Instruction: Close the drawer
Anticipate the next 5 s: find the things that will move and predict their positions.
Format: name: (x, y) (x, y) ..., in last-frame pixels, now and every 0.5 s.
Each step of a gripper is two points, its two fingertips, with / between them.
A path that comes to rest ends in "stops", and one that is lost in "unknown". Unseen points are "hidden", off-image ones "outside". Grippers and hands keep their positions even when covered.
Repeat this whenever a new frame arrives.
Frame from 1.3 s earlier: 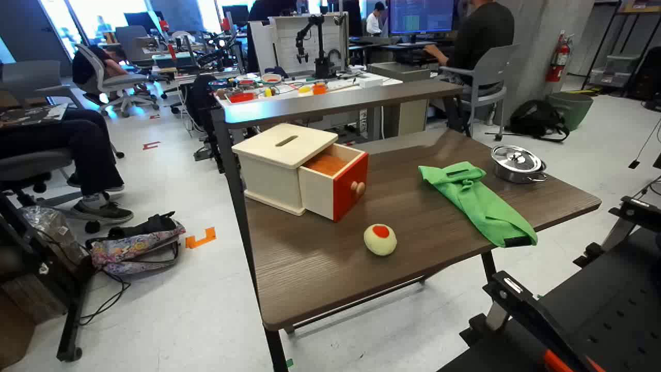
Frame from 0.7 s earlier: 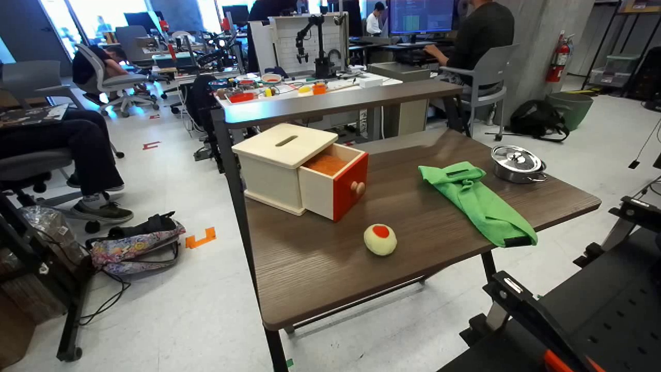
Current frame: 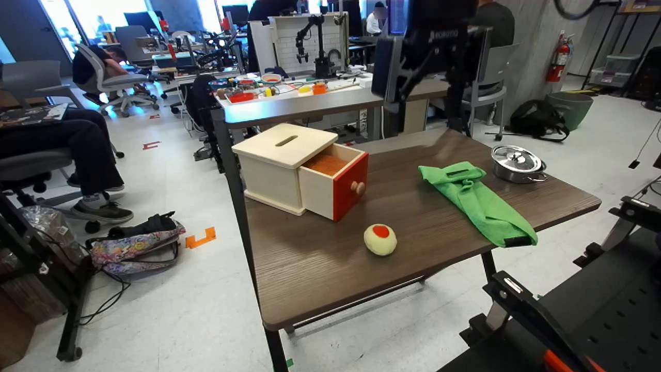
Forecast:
gripper: (449, 116)/(399, 130) (447, 176)/(406, 194) (438, 171)/(398, 189) (413, 177)/(382, 198) (391, 193)/(367, 220) (369, 191)/(346, 220) (363, 180)/(340, 206) (368, 177)/(344, 199) (379, 191)/(356, 215) (376, 180)/(352, 202) (373, 182)/(359, 197)

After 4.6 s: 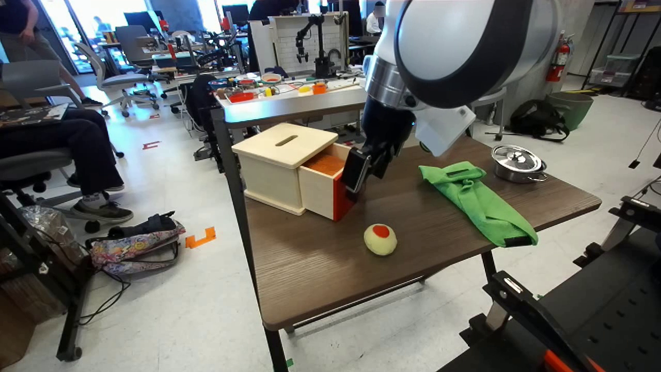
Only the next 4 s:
wooden drawer with red front: (329, 180) (329, 180) (329, 178) (325, 177) (312, 173) (302, 171) (296, 170) stops
gripper: (376, 177)/(352, 199) (372, 185)/(361, 197) (369, 192)/(363, 198) (362, 187)/(355, 194) (352, 183)/(345, 189) (337, 180)/(331, 186) (333, 179)/(322, 188) (338, 178)/(314, 199) (342, 185)/(317, 208)

